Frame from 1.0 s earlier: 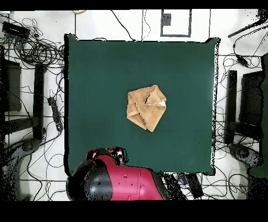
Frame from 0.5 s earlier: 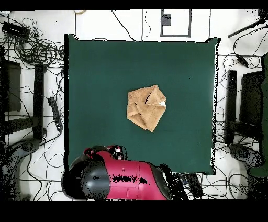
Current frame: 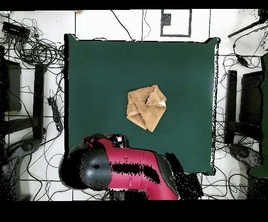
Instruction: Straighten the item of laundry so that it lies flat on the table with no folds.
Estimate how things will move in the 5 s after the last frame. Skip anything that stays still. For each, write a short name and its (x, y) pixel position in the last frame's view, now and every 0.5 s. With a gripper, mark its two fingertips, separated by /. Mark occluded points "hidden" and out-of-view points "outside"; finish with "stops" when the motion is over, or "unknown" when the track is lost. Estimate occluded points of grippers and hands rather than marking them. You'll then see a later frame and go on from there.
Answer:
gripper: (106, 137)/(117, 136) (94, 123)/(104, 122) (97, 121)/(107, 121) (110, 127)/(121, 128) (105, 134)/(117, 135) (97, 133)/(109, 134) (78, 136)/(90, 135) (35, 137)/(47, 135) (47, 120)/(59, 120) (81, 107)/(92, 109) (108, 109)/(117, 111)

